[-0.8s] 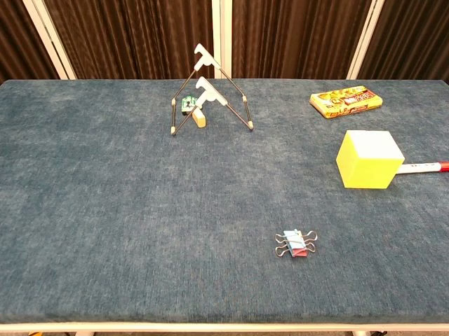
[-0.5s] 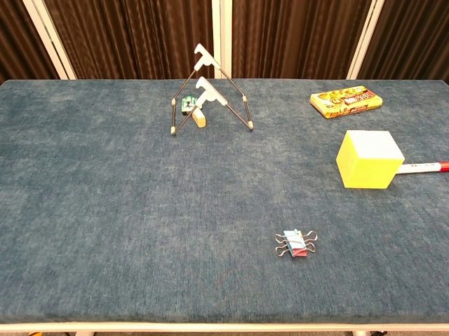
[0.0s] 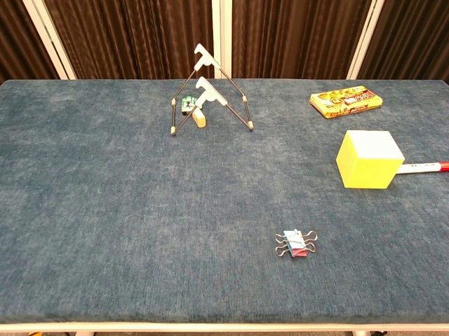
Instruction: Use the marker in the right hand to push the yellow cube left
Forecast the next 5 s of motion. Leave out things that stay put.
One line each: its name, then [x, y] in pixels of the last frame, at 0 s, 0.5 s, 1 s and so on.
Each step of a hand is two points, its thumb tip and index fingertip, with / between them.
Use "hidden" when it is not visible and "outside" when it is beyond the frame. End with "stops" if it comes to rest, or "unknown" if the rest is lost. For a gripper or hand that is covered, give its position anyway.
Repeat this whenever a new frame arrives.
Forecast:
yellow cube: [369, 159] [369, 159] [369, 159] [369, 159] [369, 159] [355, 157] [298, 154] [234, 153] [212, 153] [190, 155] [140, 159]
white marker with red cap: [422, 168] [422, 168] [422, 168] [422, 168] [427, 165] [419, 159] [360, 154] [295, 152] [274, 149] [253, 146] [206, 147]
right five-fingered robot hand: outside [448, 158]/[437, 136] [438, 167]/[427, 151] [429, 175]/[419, 162] [433, 170]/[425, 160] [425, 165]/[416, 153] [367, 160]/[358, 149] [304, 157]/[296, 146] [284, 154]/[275, 144] [263, 151]/[255, 141] [216, 152]/[208, 141]

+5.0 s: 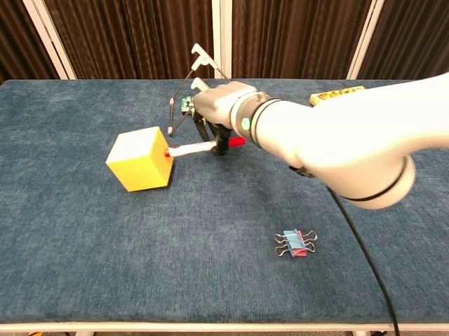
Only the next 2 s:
white marker with red cap: [206, 147] [231, 151] [252, 165] stops
right five-fingered robot hand: [216, 152]/[208, 141] [241, 156]/[232, 145] [277, 176]/[243, 138] [382, 120]/[344, 67] outside

